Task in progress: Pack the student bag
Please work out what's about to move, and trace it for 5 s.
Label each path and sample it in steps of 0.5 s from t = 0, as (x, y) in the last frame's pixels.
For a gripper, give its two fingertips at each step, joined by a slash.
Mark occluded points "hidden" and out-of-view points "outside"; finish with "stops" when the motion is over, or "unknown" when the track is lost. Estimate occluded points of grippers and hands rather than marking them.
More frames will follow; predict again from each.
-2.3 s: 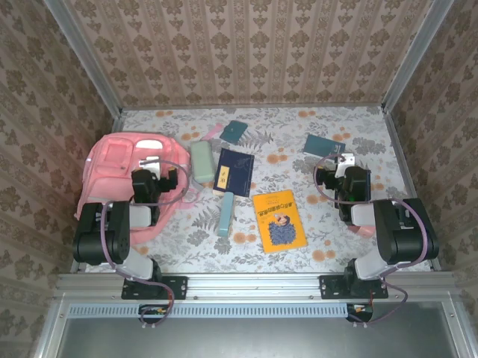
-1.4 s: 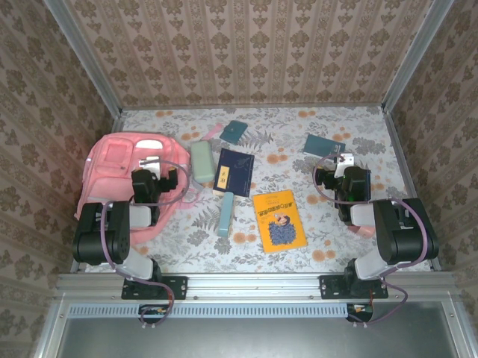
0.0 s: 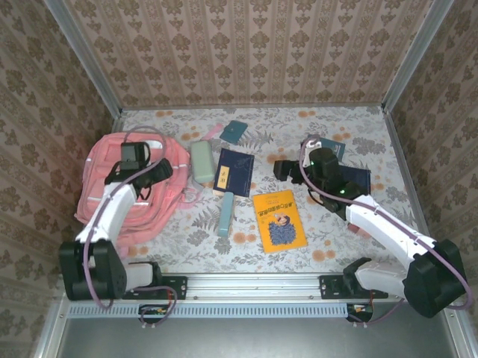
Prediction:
pink backpack: (132, 186) (132, 186) (159, 183) (181, 179) (189, 178) (196, 177) (195, 174) (194, 170) (191, 166) (186, 164) (184, 163)
pale green pencil case: (202, 161) (202, 161) (225, 159) (245, 157) (253, 157) (261, 157) stops
navy notebook with yellow label: (234, 173) (234, 173) (254, 171) (272, 169) (281, 168) (289, 168) (289, 168) (289, 168) (292, 166) stops
small teal wallet: (234, 132) (234, 132) (238, 129) (241, 128) (244, 129) (246, 130) stops
slim light blue box: (226, 214) (226, 214) (226, 214) (227, 215) (229, 217) (232, 219) (242, 212) (252, 206) (269, 196) (278, 191) (279, 191)
yellow picture book: (279, 221) (279, 221) (279, 221) (279, 221) (279, 221) (279, 221) (282, 220) (284, 219) (298, 218) (307, 218) (307, 218)
robot's left gripper: (149, 175)/(166, 168) (158, 172)/(176, 169) (181, 165)/(195, 164) (214, 163)/(228, 164) (210, 168)/(229, 168) (174, 209)/(193, 201) (172, 229)/(187, 217) (162, 220)/(173, 210) (139, 208)/(150, 199) (155, 193)/(172, 186) (194, 197)/(207, 196)
robot's right gripper: (278, 163)/(303, 162) (255, 178)/(281, 171) (252, 177)/(278, 170) (244, 186)/(269, 178) (239, 196)/(263, 186) (219, 206)/(244, 193) (209, 213)/(231, 197) (230, 214)/(252, 198) (269, 200)/(292, 189) (256, 187)/(281, 177) (232, 185)/(248, 181)

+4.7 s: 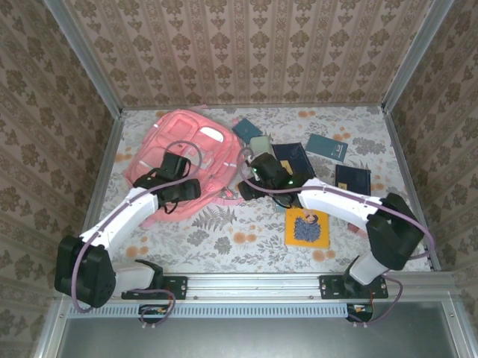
pink backpack: (184, 164) (183, 162) (182, 160) (182, 159) (185, 157) (188, 156) stops
robot's left gripper: (177, 192)/(194, 189) (204, 200)/(215, 200) (196, 209)/(202, 208) (174, 207)/(178, 205) (193, 199)/(200, 198) (200, 197)/(208, 196) (164, 205)/(179, 196) (167, 205)/(179, 196) (172, 202)/(175, 199) stops
robot's right gripper: (244, 186)/(264, 178) (228, 175)/(244, 175) (231, 161)/(243, 163) (239, 170)/(239, 170) (240, 172)/(240, 172) (235, 179)/(245, 180) (218, 200)/(226, 196) (218, 201)/(225, 197) (217, 205)/(225, 200) (215, 202)/(224, 197) (215, 202)/(224, 197)

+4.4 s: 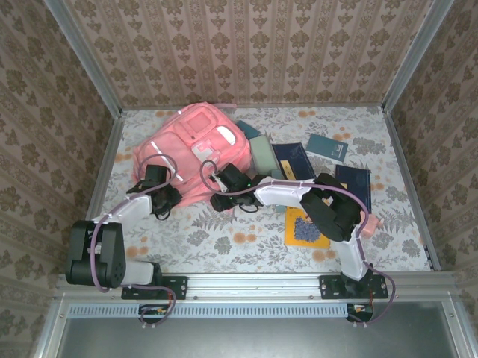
robot's left gripper: (173, 202)/(176, 199) (173, 202)/(176, 199) (173, 202)/(176, 199) (173, 202)/(176, 199) (175, 200)/(176, 200) (179, 200)/(179, 200) (185, 201)/(192, 196) (198, 204)/(206, 203) (197, 200)/(205, 199) (201, 199)/(209, 198) (202, 196)/(205, 195)
robot's right gripper: (215, 203)/(224, 198) (215, 202)/(224, 196) (215, 203)/(225, 196) (218, 202)/(227, 196) (218, 201)/(219, 201) (202, 204)/(202, 204) (205, 209)/(215, 204) (232, 185)/(243, 183) stops

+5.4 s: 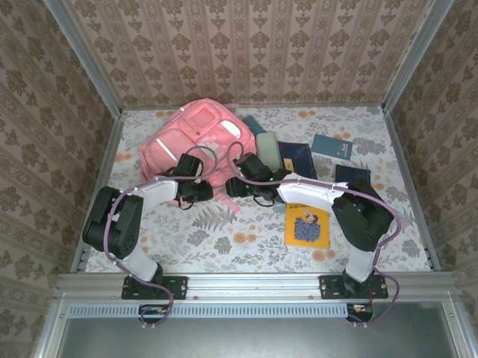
pink backpack: (197, 150) (197, 148) (197, 148) (197, 148) (198, 146) (198, 146) (198, 148) (197, 150) (196, 153) (201, 157) (205, 159)
robot's left gripper: (203, 196)/(209, 195) (205, 194)/(209, 193) (207, 193)/(210, 190) (208, 192)/(212, 187) (211, 189)/(214, 184) (209, 189)/(212, 186) (211, 189)/(211, 189) (206, 192)/(206, 192) (207, 199)/(207, 199) (219, 200)/(219, 200) (226, 201)/(226, 201)
robot's right gripper: (230, 187)/(241, 185) (229, 189)/(240, 187) (228, 191)/(239, 189) (227, 194)/(237, 192) (225, 195)/(236, 193) (225, 195)/(236, 193) (225, 195)/(235, 193) (223, 189)/(235, 189) (216, 178)/(227, 182) (224, 180)/(236, 185) (230, 186)/(239, 192)

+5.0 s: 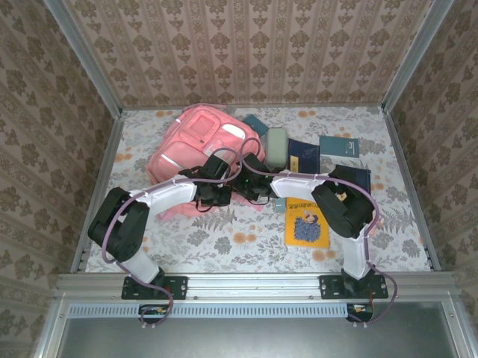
pink backpack: (205, 159) (205, 155) (207, 151) (217, 151) (220, 157) (220, 157) (219, 157) (219, 155) (223, 154) (227, 159) (227, 159)
pale green pencil case: (276, 148) (277, 148) (278, 148) (282, 146) (284, 144) (285, 144) (285, 144) (285, 144) (288, 143) (291, 141) (291, 141)
navy notebook with yellow label: (303, 163) (303, 163) (303, 163) (306, 163) (310, 162) (311, 161) (311, 161) (311, 161) (313, 161) stops
small teal wallet: (255, 126) (256, 122) (256, 117) (256, 108) (255, 107) stops
teal notebook: (339, 147) (339, 147) (339, 147) (342, 147) (347, 147) (347, 147) (347, 147) (347, 147) (350, 147) stops
robot's left gripper: (226, 201)/(226, 201) (214, 202)/(214, 202) (187, 196)/(187, 196) (214, 202)/(214, 202) (232, 204)/(232, 204) (232, 203)/(232, 203) (231, 203)/(231, 203) (213, 198)/(213, 198) (213, 198)/(214, 198) (233, 200)/(233, 200) (235, 201)/(235, 201)
robot's right gripper: (230, 186)/(239, 192) (236, 186)/(237, 186) (247, 169)/(248, 169) (256, 152)/(265, 156) (251, 179)/(261, 183) (244, 185)/(255, 191) (247, 186)/(247, 187) (259, 175)/(259, 175) (262, 168)/(262, 168) (267, 151)/(279, 156) (245, 180)/(253, 185)

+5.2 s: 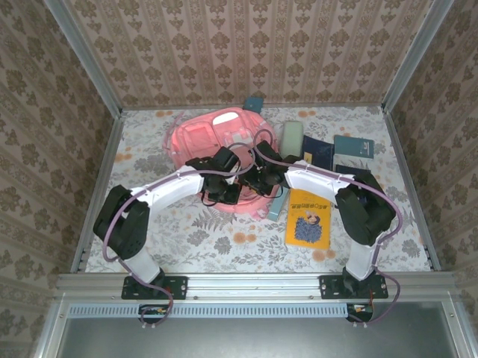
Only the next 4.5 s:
robot's left gripper: (235, 201)/(235, 201) (234, 199)/(234, 199) (233, 201)/(233, 201) (216, 201)/(216, 201) (182, 182)/(182, 182) (177, 172)/(177, 172) (164, 169)/(180, 166) (200, 167)/(218, 169) (249, 178)/(263, 182) (282, 202)/(294, 207)
robot's right gripper: (242, 183)/(250, 188) (247, 188)/(256, 195) (246, 191)/(251, 195) (250, 186)/(251, 186) (253, 173)/(254, 173) (251, 168)/(252, 168) (248, 166)/(249, 166) (255, 163)/(267, 169) (305, 181)/(320, 191) (315, 203)/(337, 217)

